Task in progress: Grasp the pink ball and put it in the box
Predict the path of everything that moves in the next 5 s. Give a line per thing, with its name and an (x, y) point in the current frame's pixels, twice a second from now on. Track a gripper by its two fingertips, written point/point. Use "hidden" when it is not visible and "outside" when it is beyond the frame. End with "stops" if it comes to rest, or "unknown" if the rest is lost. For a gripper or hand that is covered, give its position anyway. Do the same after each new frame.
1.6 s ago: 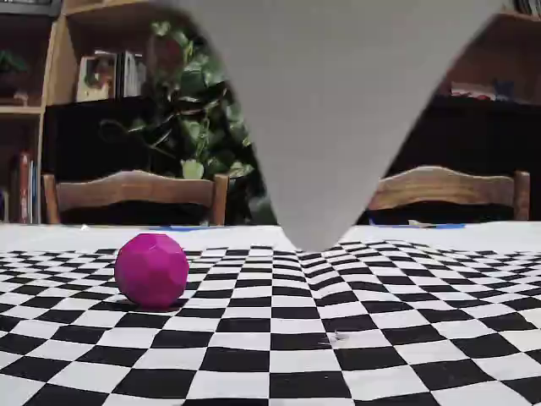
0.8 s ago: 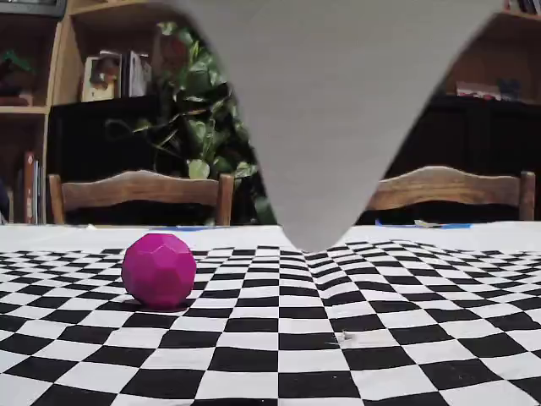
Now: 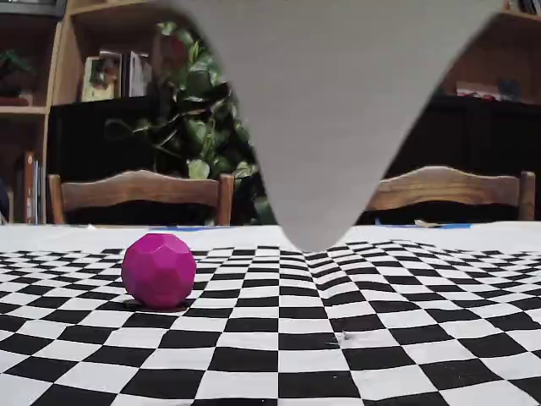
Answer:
pink faceted ball: (159, 271) (159, 271) (159, 271) (161, 271) (163, 271) (164, 271) (164, 271) (164, 271) (164, 271) (164, 271) (184, 270)

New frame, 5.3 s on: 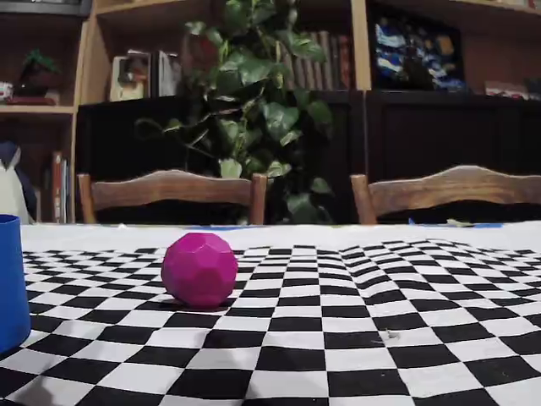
pink faceted ball: (200, 270) (241, 269) (283, 269) (288, 269) (284, 269) (280, 269) (268, 269) (254, 269) (248, 268) (247, 268) (255, 268)
white robot gripper: outside outside outside outside outside (167, 88)/(336, 86) (171, 102)/(335, 100) (176, 118)/(334, 118) (180, 144)/(331, 143) (183, 168)/(329, 168) (188, 191)/(327, 191)

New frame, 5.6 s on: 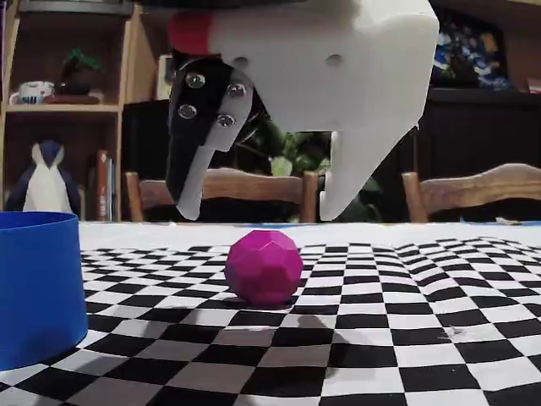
white robot gripper: (193, 218)/(325, 218) (197, 228)/(325, 229) (200, 238)/(325, 239) (202, 245)/(325, 247) (203, 253)/(325, 254) (204, 253)/(324, 254) (205, 257)/(324, 258) (205, 265)/(324, 266) (206, 265)/(323, 266) (208, 264)/(322, 266) (209, 270)/(322, 272)

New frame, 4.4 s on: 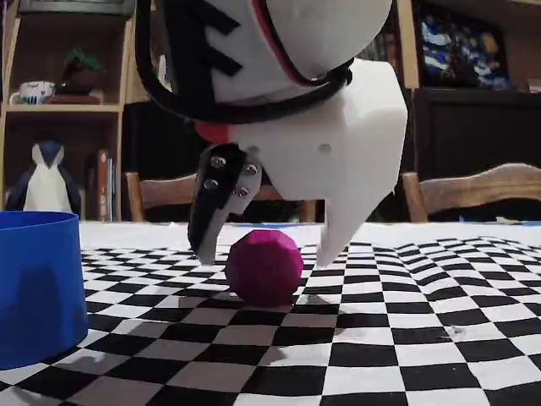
pink faceted ball: (265, 267) (264, 267) (264, 267) (269, 267) (278, 266) (285, 254) (284, 201) (283, 147) (282, 97) (281, 47) (281, 48)
white robot gripper: (208, 263)/(322, 265) (209, 269)/(322, 270) (209, 275)/(322, 276) (218, 279)/(323, 279) (232, 281)/(324, 281) (242, 272)/(325, 271) (241, 222)/(325, 220) (239, 171)/(325, 169) (235, 123)/(324, 122) (232, 76)/(324, 74) (232, 77)/(325, 75)

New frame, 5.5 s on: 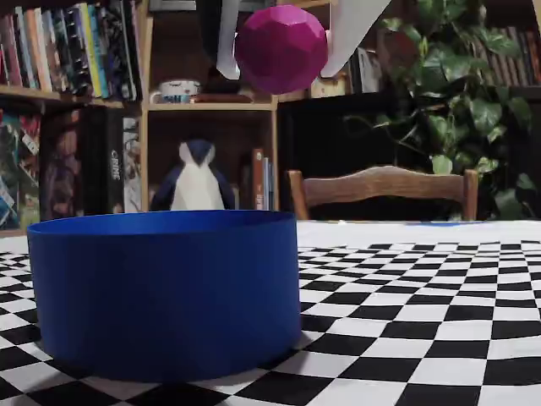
pink faceted ball: (281, 49) (281, 72) (282, 93) (283, 112) (283, 121) (283, 130) (282, 138) hidden hidden hidden hidden
white robot gripper: (232, 78)/(325, 76) (229, 102)/(326, 100) (230, 123)/(329, 121) (231, 141)/(331, 140) (231, 151)/(331, 149) (230, 161)/(332, 159) (222, 162)/(332, 162) (184, 132)/(329, 141) (205, 60)/(325, 95) (253, 12)/(319, 66) (284, 43)/(308, 85)

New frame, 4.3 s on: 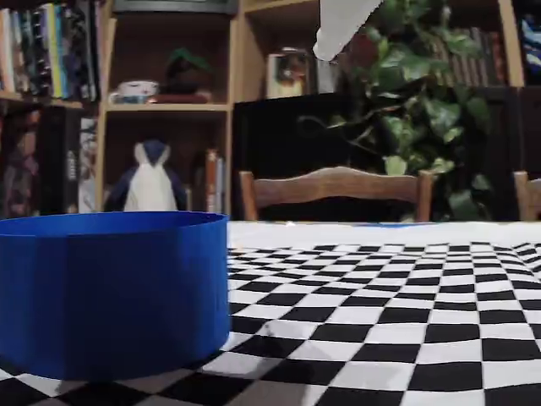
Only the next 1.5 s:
white robot gripper: (241, 0)/(323, 58) (271, 31)/(312, 78) (296, 80)/(304, 114) (299, 208)/(306, 219)

